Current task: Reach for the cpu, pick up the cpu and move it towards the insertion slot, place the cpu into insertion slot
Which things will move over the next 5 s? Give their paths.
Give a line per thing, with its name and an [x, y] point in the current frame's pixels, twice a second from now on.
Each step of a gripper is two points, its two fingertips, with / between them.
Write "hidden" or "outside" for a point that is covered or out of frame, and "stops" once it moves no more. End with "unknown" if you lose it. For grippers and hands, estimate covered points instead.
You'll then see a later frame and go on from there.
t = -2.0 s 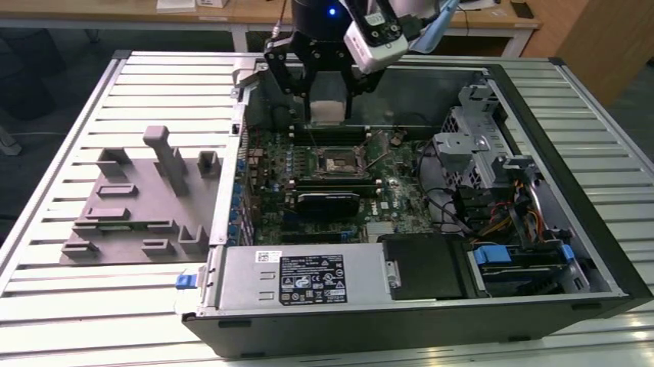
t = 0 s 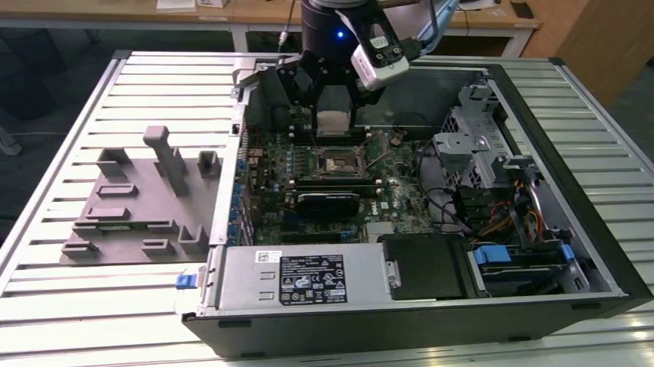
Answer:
silver square CPU: [333, 122] [335, 125] [336, 127] [337, 129] [338, 131] [339, 133] [340, 134] [341, 136] stops
gripper: [349, 125]/[317, 125] [349, 126]/[318, 126] [351, 128]/[320, 129] [352, 130]/[321, 131] [353, 133]/[323, 133] [354, 135]/[324, 135] [354, 137]/[325, 137] [355, 138]/[327, 139] stops

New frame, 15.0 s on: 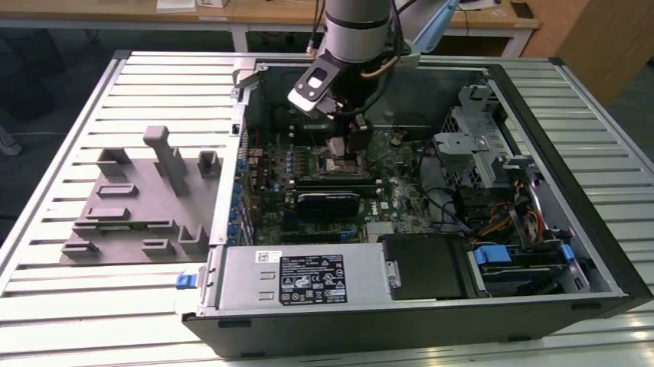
silver square CPU: [341, 146] [341, 147] [341, 149] [341, 150] [341, 152] [340, 154] [340, 156] stops
gripper: [349, 158]/[342, 140] [350, 160]/[343, 141] [349, 161]/[344, 142] [348, 162]/[344, 144] [347, 163]/[344, 145] [347, 166]/[344, 148] [347, 168]/[343, 150] [346, 169]/[343, 151] [345, 171]/[342, 153] [344, 172]/[341, 154] [340, 173]/[337, 156]

